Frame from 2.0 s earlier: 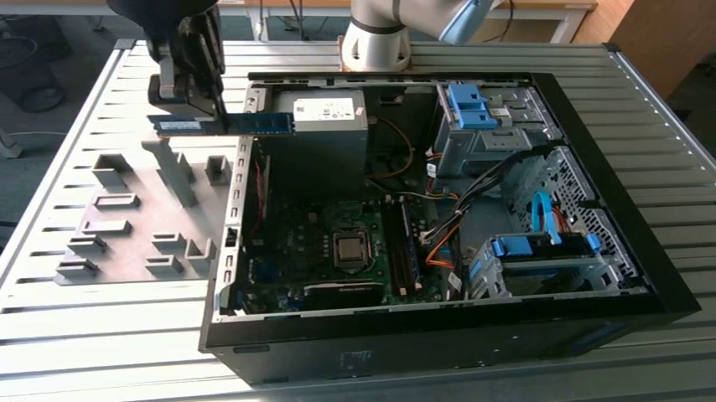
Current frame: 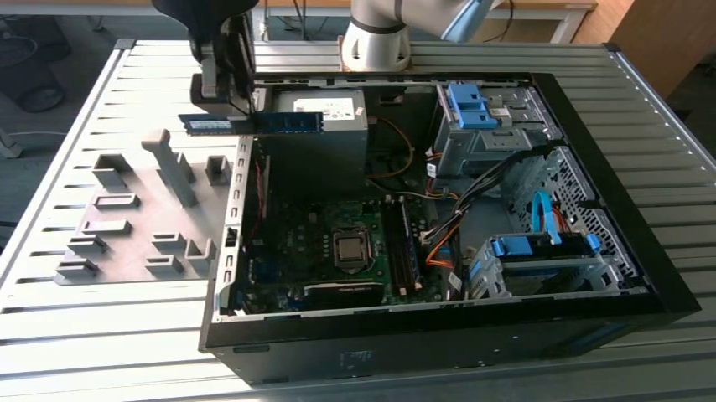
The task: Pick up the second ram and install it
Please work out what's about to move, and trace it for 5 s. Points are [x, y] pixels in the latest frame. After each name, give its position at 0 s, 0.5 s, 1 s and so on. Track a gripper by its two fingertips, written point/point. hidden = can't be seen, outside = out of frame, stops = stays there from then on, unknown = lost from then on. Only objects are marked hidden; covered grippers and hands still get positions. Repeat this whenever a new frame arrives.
blue RAM stick: [252, 124] [261, 123] [270, 123] [280, 123] [288, 123] [293, 123] [303, 122] [312, 122] [318, 122] [326, 122] [338, 122]
gripper: [251, 145]/[250, 148] [259, 145]/[258, 148] [268, 145]/[267, 148] [277, 145]/[277, 148] [284, 145]/[283, 148] [290, 145]/[290, 148] [296, 145]/[296, 148] [306, 145]/[306, 148] [311, 145]/[311, 147] [318, 144]/[318, 147] [328, 144]/[328, 147]

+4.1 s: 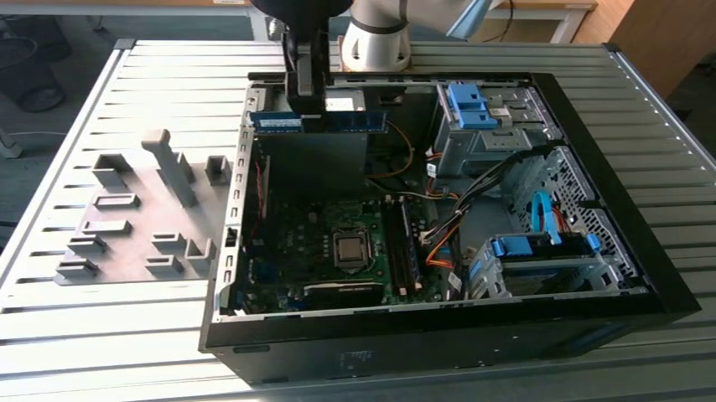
blue RAM stick: [319, 122] [328, 122] [340, 122] [358, 121] [371, 121] [376, 121] [381, 121] stops
gripper: [313, 145]/[312, 147] [320, 144]/[320, 147] [331, 144]/[331, 147] [348, 144]/[348, 147] [365, 144]/[365, 147] [373, 144]/[374, 146] stops

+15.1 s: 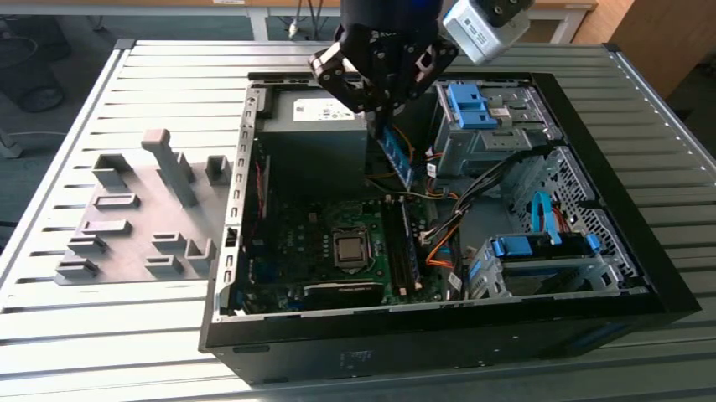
blue RAM stick: [385, 141] [384, 142] [383, 143] [382, 144] [385, 149] [388, 153] [389, 157] [389, 157] [389, 157] [390, 162] [394, 170]
gripper: [378, 151]/[374, 152] [378, 152]/[374, 152] [378, 153]/[374, 153] [378, 154]/[374, 154] [381, 158]/[377, 158] [385, 163]/[381, 163] [384, 165]/[381, 166] [384, 166]/[381, 166] [384, 166]/[381, 166] [386, 168]/[382, 168] [389, 173]/[385, 173]

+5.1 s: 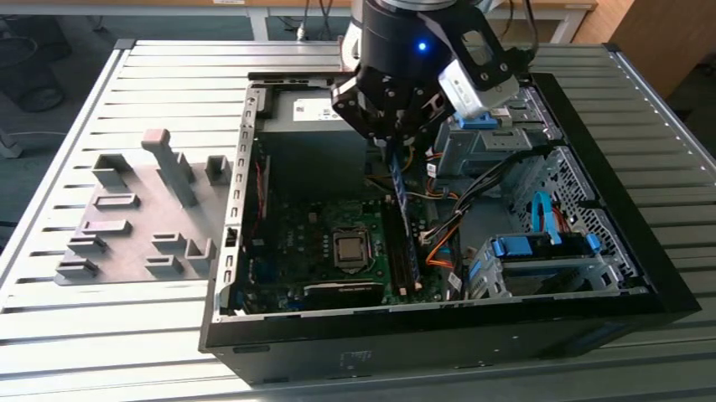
blue RAM stick: [395, 172] [396, 179] [397, 186] [398, 193] [398, 194] [399, 195] [400, 199] [401, 202] [402, 206] stops
gripper: [389, 174]/[385, 174] [390, 179]/[386, 179] [390, 185]/[386, 185] [391, 190]/[388, 190] [392, 191]/[389, 191] [392, 191]/[389, 191] [393, 192]/[389, 192] [395, 196]/[392, 197] [396, 200]/[393, 201] stops

